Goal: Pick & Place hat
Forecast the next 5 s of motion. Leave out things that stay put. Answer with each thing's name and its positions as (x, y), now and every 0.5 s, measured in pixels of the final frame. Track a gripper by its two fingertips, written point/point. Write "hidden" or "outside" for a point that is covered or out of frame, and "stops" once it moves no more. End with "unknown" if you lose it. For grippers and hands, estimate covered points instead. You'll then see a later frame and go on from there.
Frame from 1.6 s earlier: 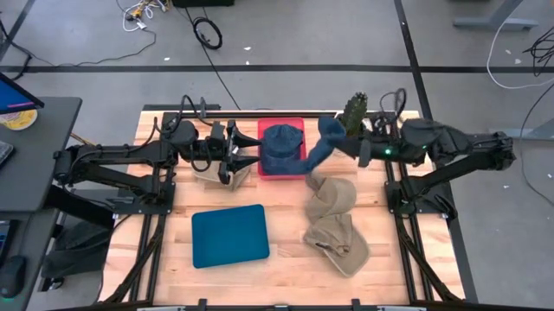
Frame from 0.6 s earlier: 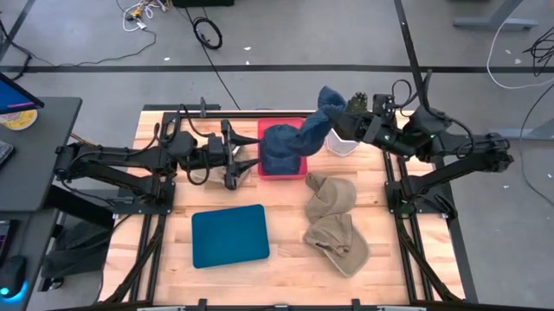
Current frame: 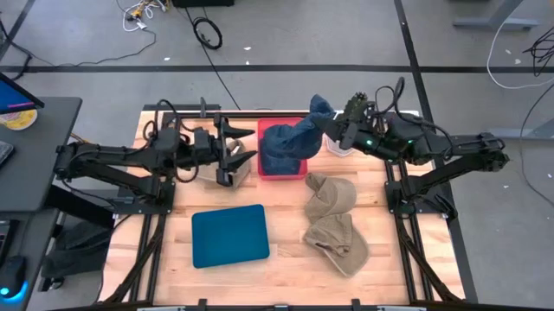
dark blue cap: (305, 132) (300, 132) (295, 132) (290, 132) (290, 132) (293, 131) (292, 134) (284, 144) (281, 149) stops
robot's left gripper: (255, 132)/(257, 151) (266, 121)/(269, 140) (286, 124)/(292, 142) (286, 117)/(294, 135) (286, 114)/(293, 132) (292, 122)/(295, 129) (293, 126)/(293, 126) (295, 131)/(295, 131) (292, 138)/(292, 138) (289, 128)/(289, 128) (290, 133)/(290, 133)
robot's right gripper: (313, 119)/(313, 119) (300, 122)/(300, 122) (296, 120)/(296, 120) (296, 121)/(296, 121) (296, 121)/(296, 121) (296, 121)/(296, 121) (295, 122)/(296, 122) (299, 136)/(300, 131) (328, 133)/(327, 127) (327, 147)/(328, 146) (330, 152)/(330, 152)

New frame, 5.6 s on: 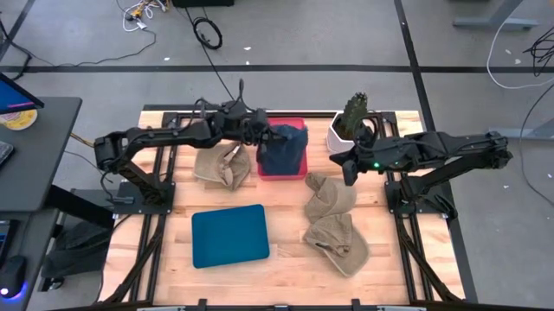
robot's left gripper: (288, 139)/(288, 139) (285, 144)/(285, 144) (290, 153)/(290, 153) (289, 143)/(289, 143) (289, 138)/(289, 138) (287, 134)/(287, 134) (285, 136)/(285, 136) (282, 136)/(282, 136) (279, 132)/(279, 132) (278, 129)/(280, 130) (282, 120)/(289, 123)

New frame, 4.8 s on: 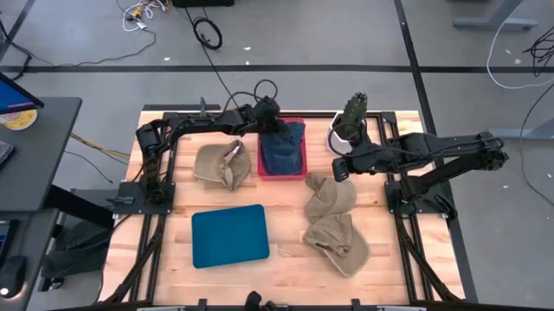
robot's left gripper: (280, 124)/(286, 126) (287, 114)/(295, 119) (273, 122)/(279, 129) (247, 141)/(251, 148) (251, 152)/(253, 155) (257, 157)/(257, 158) (229, 167)/(229, 167) (245, 151)/(245, 151) (261, 148)/(261, 148) (262, 150)/(262, 150) (262, 152)/(263, 153)
robot's right gripper: (335, 162)/(335, 162) (335, 163)/(335, 163) (343, 169)/(344, 169) (344, 171)/(345, 170) (344, 172)/(345, 172) (345, 174)/(347, 173) (352, 177)/(352, 177) (372, 180)/(372, 180) (370, 191)/(376, 190) (353, 193)/(366, 191) (348, 191)/(361, 190)

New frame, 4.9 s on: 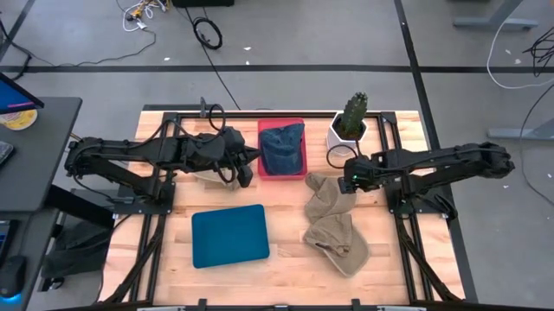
tan cap: (329, 197) (322, 195) (315, 193) (309, 192) (311, 191) (308, 180) (308, 167) (307, 167) (305, 168) stops
robot's left gripper: (262, 152)/(263, 152) (263, 152)/(263, 152) (264, 150)/(265, 151) (264, 150)/(265, 151) (264, 148)/(264, 149) (264, 141)/(264, 142) (270, 145)/(270, 145) (271, 155)/(273, 156) (275, 162)/(280, 164) (276, 160)/(281, 163) (282, 162)/(285, 165)
robot's right gripper: (346, 190)/(360, 188) (339, 196)/(351, 196) (332, 196)/(339, 197) (332, 194)/(332, 194) (335, 193)/(335, 193) (341, 185)/(341, 185) (347, 176)/(347, 176) (347, 177)/(347, 177) (343, 178)/(343, 178) (341, 180)/(341, 180) (337, 178)/(337, 178)

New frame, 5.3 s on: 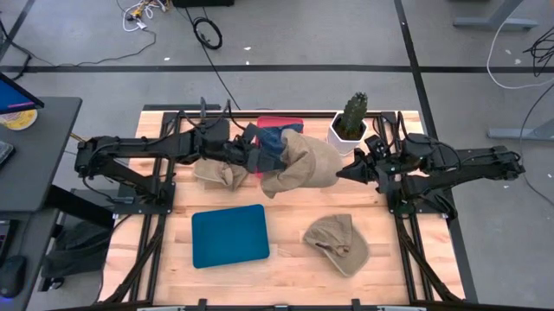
tan cap: (300, 163) (300, 162) (300, 162) (299, 161) (298, 160) (297, 159) (276, 187) (264, 208) (259, 210) (251, 213) (243, 232)
robot's left gripper: (285, 163)/(286, 166) (287, 161)/(287, 163) (289, 164)/(290, 168) (291, 165)/(291, 166) (281, 164)/(281, 165) (278, 169)/(278, 169) (276, 179)/(276, 179) (280, 190)/(280, 190) (272, 197)/(272, 197) (256, 204)/(256, 204) (243, 215)/(243, 215)
robot's right gripper: (337, 174)/(337, 174) (337, 173)/(337, 173) (336, 172)/(336, 172) (332, 174)/(332, 174) (333, 179)/(333, 179) (332, 169)/(332, 169) (341, 182)/(335, 174) (347, 186)/(343, 177) (343, 185)/(341, 181) (340, 184)/(340, 184) (341, 188)/(341, 188)

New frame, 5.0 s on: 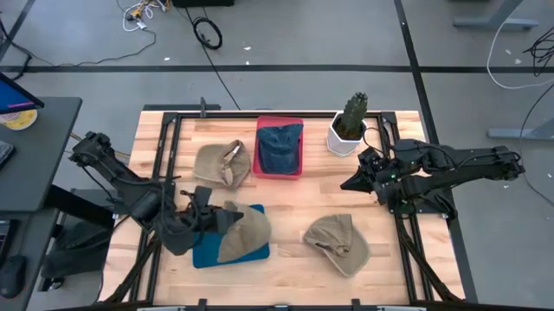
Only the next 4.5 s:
tan cap: (243, 232) (238, 235) (235, 238) (235, 239) (234, 239) (233, 239) (231, 240) (226, 241) stops
robot's left gripper: (243, 215)/(243, 215) (232, 222)/(232, 222) (243, 220)/(243, 220) (236, 223)/(236, 223) (233, 220)/(233, 220) (214, 226)/(215, 226) (201, 227)/(202, 227) (196, 226)/(197, 226) (201, 228)/(210, 229) (222, 191)/(234, 196)
robot's right gripper: (341, 188)/(341, 188) (341, 187)/(341, 187) (340, 184)/(340, 184) (340, 184)/(340, 184) (338, 183)/(338, 183) (337, 183)/(337, 183) (336, 184)/(336, 183) (336, 184)/(336, 183) (337, 186)/(336, 185) (347, 198)/(348, 195)

